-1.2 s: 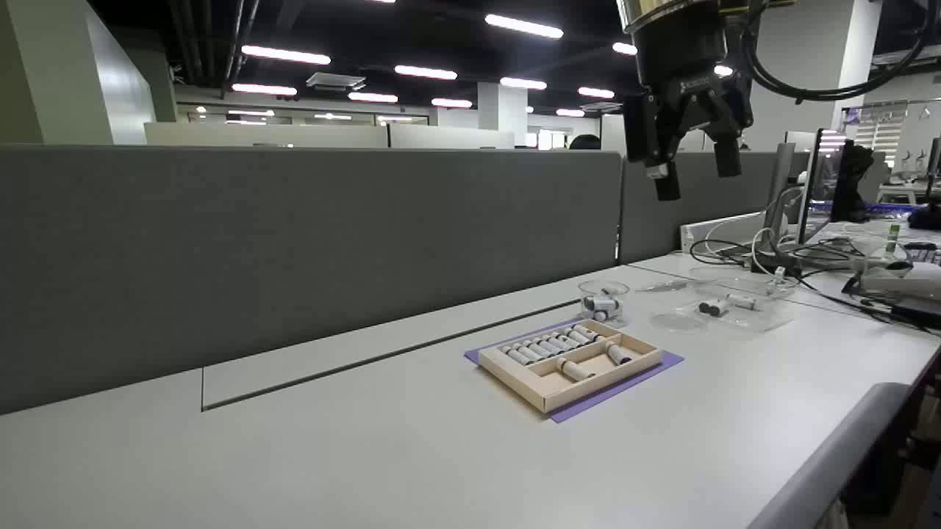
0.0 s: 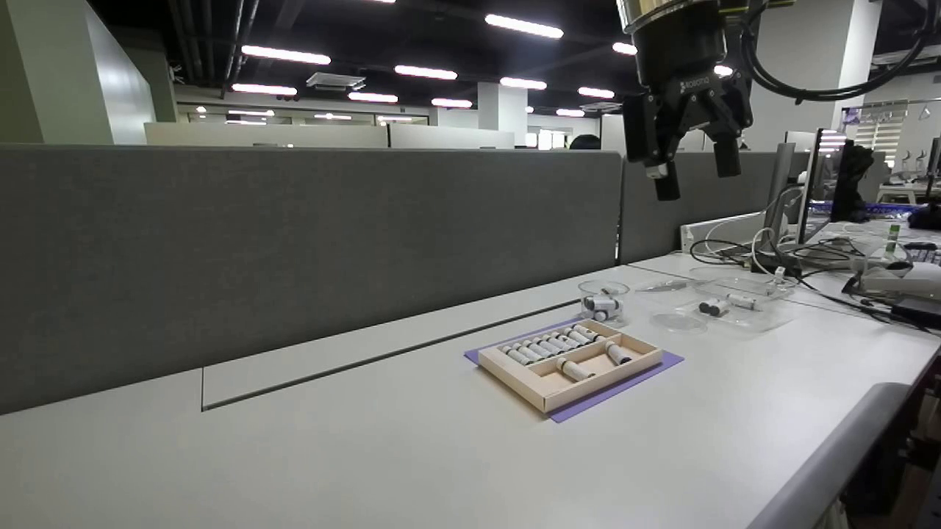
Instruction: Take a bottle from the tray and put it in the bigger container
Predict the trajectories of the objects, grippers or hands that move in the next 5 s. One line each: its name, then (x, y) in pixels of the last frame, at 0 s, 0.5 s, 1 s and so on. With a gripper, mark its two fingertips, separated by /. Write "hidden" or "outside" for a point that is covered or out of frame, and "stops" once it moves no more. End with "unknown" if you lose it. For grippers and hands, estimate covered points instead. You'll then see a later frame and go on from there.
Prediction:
small white bottle with black cap: (578, 373) (578, 373) (578, 373) (578, 373) (578, 373) (578, 373) (578, 373) (578, 373) (578, 373) (603, 348) (646, 305)
black robot gripper: (669, 198)/(729, 175) (638, 225)/(692, 206) (607, 252)/(655, 237) (581, 275)/(625, 263) (563, 290)/(609, 281) (550, 309)/(597, 303) (555, 345)/(601, 336) (557, 367)/(599, 356) (562, 371)/(585, 365) (591, 348)/(605, 343) (634, 305)/(649, 301)

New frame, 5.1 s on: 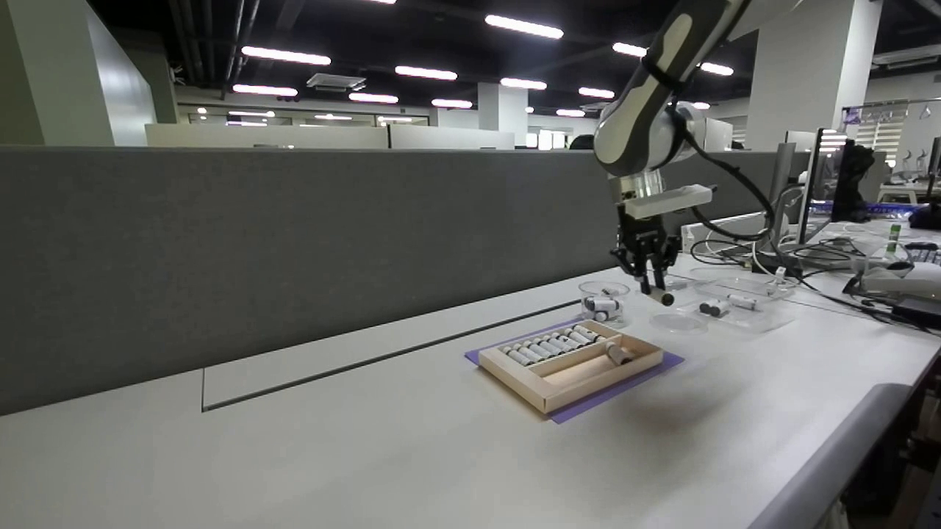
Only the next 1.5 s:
small white bottle with black cap: (657, 294) (703, 275) (743, 263) (748, 296)
black robot gripper: (645, 294)/(660, 289) (693, 275)/(709, 273) (734, 259)/(754, 259) (732, 261)/(772, 261)

